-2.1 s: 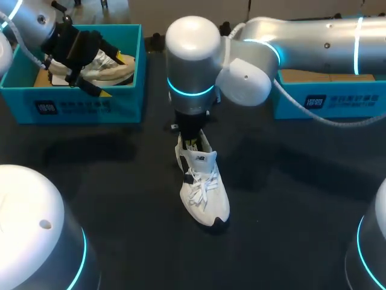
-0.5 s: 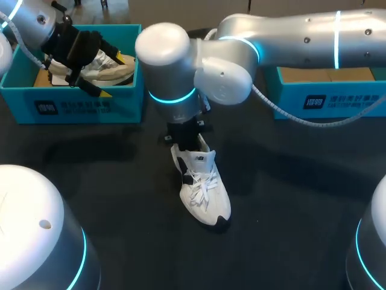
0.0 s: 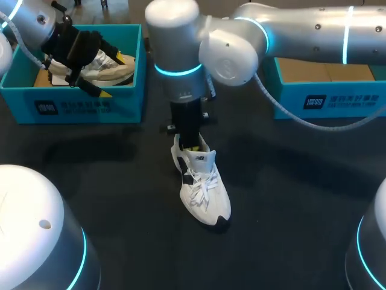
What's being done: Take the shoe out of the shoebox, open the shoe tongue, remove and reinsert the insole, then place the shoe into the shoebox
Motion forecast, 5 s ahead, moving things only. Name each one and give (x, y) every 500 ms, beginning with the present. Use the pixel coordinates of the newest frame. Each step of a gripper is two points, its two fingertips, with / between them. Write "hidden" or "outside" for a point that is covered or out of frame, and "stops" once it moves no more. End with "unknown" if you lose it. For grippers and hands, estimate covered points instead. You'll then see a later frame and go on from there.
robot's right gripper: (192, 154)/(192, 154) (194, 158)/(197, 158) (185, 161)/(210, 158) (182, 159)/(212, 153) (181, 149)/(212, 142) (170, 145)/(202, 138) (171, 162)/(198, 157) (191, 174)/(208, 171) (199, 169)/(213, 167) (199, 163)/(211, 161) (195, 160)/(207, 157)

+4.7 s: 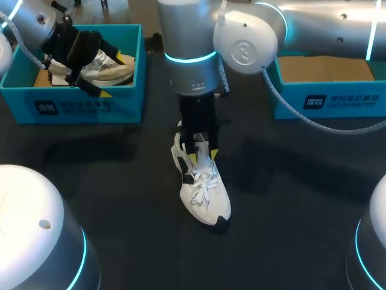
robot's right gripper: (197, 162)/(210, 159) (197, 158)/(208, 155) (198, 155)/(208, 152) (196, 150)/(203, 148) (192, 146)/(200, 144) (191, 150)/(199, 148) (185, 136)/(195, 128) (180, 140)/(194, 117) (184, 133)/(186, 109) (190, 135)/(183, 112) (192, 138)/(183, 116)

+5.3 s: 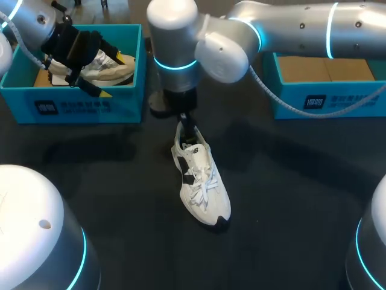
white sneaker with black toe: (201, 177) (204, 164) (207, 150) (210, 137) (221, 121) (227, 111) (234, 109) (266, 101) (309, 86) (337, 72) (348, 68)
robot's right gripper: (190, 140)/(182, 121) (185, 137)/(184, 133) (186, 127)/(185, 123) (196, 100)/(195, 97) (211, 73)/(209, 69) (210, 72)/(208, 68) (211, 71)/(210, 67) (247, 62)/(245, 58) (286, 50)/(284, 46) (316, 37)/(314, 34) (321, 36)/(319, 33)

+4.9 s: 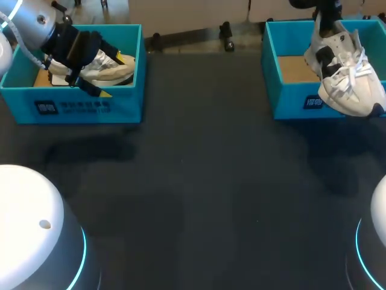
white sneaker with black toe: (346, 68) (359, 65) (372, 63) (381, 60) (369, 60) (357, 59) (350, 53) (349, 49) stops
robot's right gripper: (321, 36)/(319, 33) (327, 36)/(326, 32) (360, 35)/(358, 32) outside outside outside outside outside outside outside outside

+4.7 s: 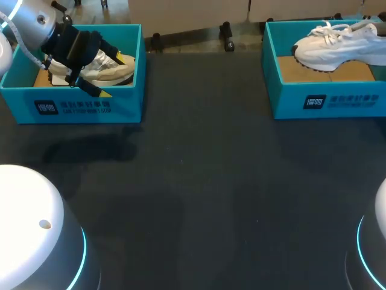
white sneaker with black toe: (348, 47) (346, 49) (342, 56) (339, 63) (339, 70) (339, 76) (339, 81) (339, 84) stops
robot's right gripper: outside outside outside outside outside outside outside outside (382, 82)/outside (383, 68)/outside (361, 65)/(374, 63)

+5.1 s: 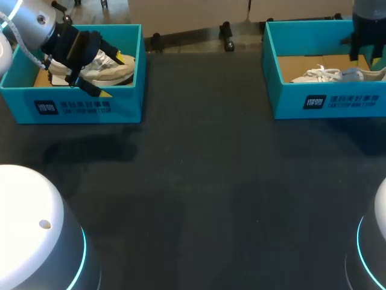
robot's left gripper: (122, 66)/(110, 95) (122, 66)/(110, 95) (117, 53)/(97, 79) (119, 52)/(99, 76) (107, 57)/(82, 71) (92, 41)/(66, 47) (81, 39)/(54, 40) (68, 37)/(40, 36) (68, 34)/(40, 34) (62, 42)/(35, 39) (59, 44)/(36, 40)
robot's right gripper: (356, 66)/(369, 64) (340, 68)/(353, 66) (331, 71)/(362, 65) stops

